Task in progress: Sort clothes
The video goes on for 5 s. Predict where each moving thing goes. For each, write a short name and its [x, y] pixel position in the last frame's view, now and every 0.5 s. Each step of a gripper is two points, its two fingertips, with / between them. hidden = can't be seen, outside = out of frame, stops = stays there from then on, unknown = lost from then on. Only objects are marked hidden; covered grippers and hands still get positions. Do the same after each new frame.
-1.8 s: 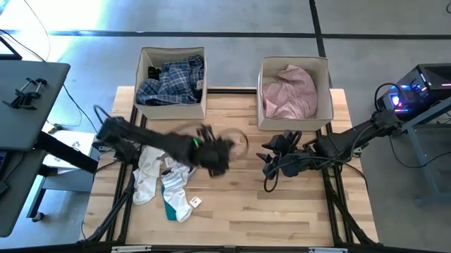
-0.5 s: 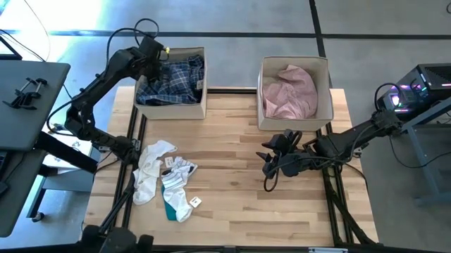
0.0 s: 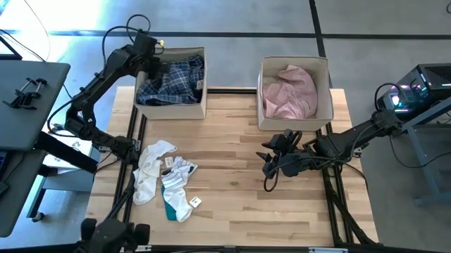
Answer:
plain white sock: [153, 159] [153, 159] [153, 159] [153, 159] [153, 159] [153, 159] [155, 158] [178, 153] [215, 152] [243, 158] [252, 156]
plain white sock: [146, 183] [146, 183] [146, 183] [146, 183] [146, 183] [146, 183] [147, 183] [152, 180] [156, 178] stops
robot's left gripper: [150, 63]/[155, 63] [157, 68]/[165, 70] [178, 115]/[180, 118] [178, 149]/[180, 151] [171, 151]/[178, 156] [163, 148]/[170, 153] [166, 150]/[168, 151] [192, 149]/[192, 149] [229, 148]/[229, 148] [250, 144]/[250, 144] [248, 144]/[248, 144]
robot's right gripper: [257, 152]/[262, 145] [257, 152]/[262, 145] [258, 148]/[263, 141] [257, 149]/[262, 142] [260, 154]/[264, 146] [262, 155]/[266, 148] [262, 155]/[266, 148] [262, 159]/[265, 150] [247, 170]/[250, 163] [239, 164]/[240, 158] [240, 157]/[240, 157]

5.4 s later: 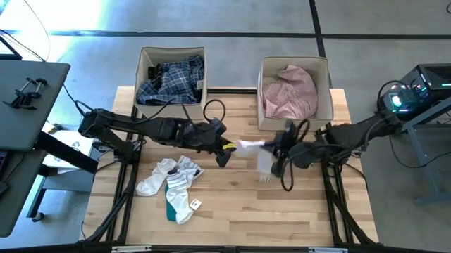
plain white sock: [259, 155] [269, 135] [280, 116] [290, 96] stops
plain white sock: [156, 178] [156, 178] [156, 178] [156, 178] [156, 178] [156, 178] [156, 178] [156, 178] [154, 177] [167, 168] [211, 166]
robot's left gripper: [233, 143]/[236, 148] [225, 147]/[229, 153] [202, 158]/[208, 164] [200, 163]/[206, 168] [200, 163]/[206, 168] [190, 168]/[196, 173] [161, 186]/[168, 188] [151, 179]/[159, 181] [156, 181]/[157, 181] [167, 172]/[167, 172] [208, 163]/[208, 163]
robot's right gripper: [261, 146]/[261, 146] [286, 83]/[286, 83] [293, 81]/[293, 81] [282, 101]/[285, 99] [283, 100]/[289, 97] [279, 97]/[284, 94] [267, 135]/[268, 128] [262, 152]/[263, 145] [261, 151]/[262, 145] [260, 158]/[260, 150] [243, 162]/[243, 152]

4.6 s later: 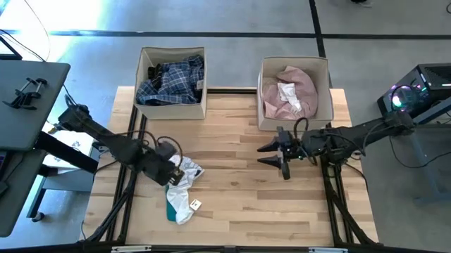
plain white sock: [171, 166] [221, 167] [225, 162] [226, 161] [261, 121] [284, 106] [296, 98] stops
robot's left gripper: [176, 168]/[176, 168] [215, 163]/[215, 163] [226, 158]/[226, 158] [223, 155]/[224, 157] [201, 156]/[203, 160] [199, 153]/[202, 157] [198, 155]/[201, 159] [199, 153]/[202, 157] [197, 156]/[200, 159] [177, 172]/[182, 174] [169, 186]/[175, 188]
robot's right gripper: [258, 160]/[257, 151] [240, 163]/[240, 152] [222, 168]/[222, 155] [223, 161]/[223, 160] [260, 117]/[260, 117] [293, 72]/[294, 72] [292, 98]/[292, 98] [292, 103]/[297, 100] [286, 88]/[292, 84] [270, 119]/[275, 113] [257, 142]/[260, 136]

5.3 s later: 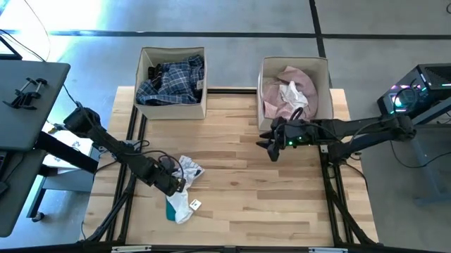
white sock with black stripes: [181, 174] [194, 168] [208, 163] [222, 155] [238, 142] [265, 116] [288, 91] [283, 96] stops
robot's left gripper: [172, 184]/[172, 184] [187, 176]/[187, 176] [212, 164]/[212, 164] [215, 161]/[215, 161] [213, 162]/[214, 162] [199, 165]/[203, 167] [198, 162]/[202, 165] [198, 162]/[202, 165] [198, 162]/[202, 165] [198, 162]/[202, 165] [194, 167]/[198, 169]
robot's right gripper: [256, 143]/[259, 137] [252, 152]/[252, 144] [238, 174]/[236, 164] [219, 174]/[217, 161] [221, 163]/[221, 163] [273, 112]/[273, 112] [288, 93]/[288, 93] [281, 100]/[281, 100] [282, 105]/[284, 104] [285, 95]/[290, 92] [275, 108]/[279, 103]

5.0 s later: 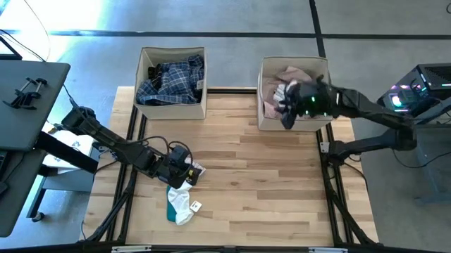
white sock with black stripes: [192, 168] [192, 168] [200, 165] [212, 161] [227, 153] [254, 131] [280, 109] [297, 94] [293, 93] stops
robot's left gripper: [194, 167]/[198, 169] [179, 164]/[184, 165] [190, 161]/[190, 161] [212, 152]/[213, 152] [219, 151]/[219, 151] [217, 146]/[218, 147] [208, 150]/[211, 152] stops
robot's right gripper: [275, 108]/[279, 103] [260, 132]/[263, 126] [249, 136]/[252, 129] [243, 161]/[244, 154] [222, 166]/[225, 155] [223, 162]/[224, 162] [272, 118]/[272, 118] [302, 90]/[302, 90] [295, 100]/[295, 100] [291, 105]/[294, 102] [292, 97]/[299, 93]

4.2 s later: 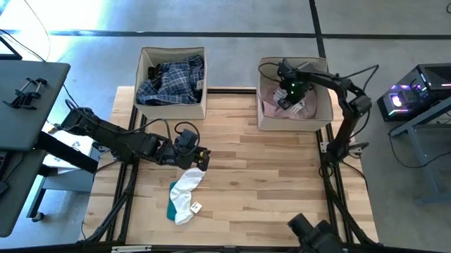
white sock with tag: [185, 195] [185, 195] [185, 195] [185, 195] [187, 196] [188, 197] [205, 187] [220, 173] [223, 170] [235, 167] [280, 109]
teal sock: [175, 201] [175, 201] [175, 201] [175, 201] [175, 201] [176, 200] [182, 191] stops
robot's left gripper: [207, 149]/[210, 151] [207, 149]/[210, 151] [207, 161]/[209, 163] [185, 189]/[186, 191] [188, 183]/[191, 189] [194, 186]/[194, 187] [209, 179]/[209, 179] [221, 166]/[221, 166] [226, 164]/[227, 164] [212, 155]/[215, 160] [200, 160]/[205, 165]
robot's right gripper: [293, 105]/[293, 105] [292, 101]/[298, 97] [284, 102]/[290, 97] [264, 132]/[268, 123] [249, 146]/[252, 137] [246, 146]/[249, 137] [240, 161]/[240, 151] [223, 179]/[222, 169] [216, 171]/[217, 162] [231, 169]/[231, 168] [287, 109]/[287, 108]

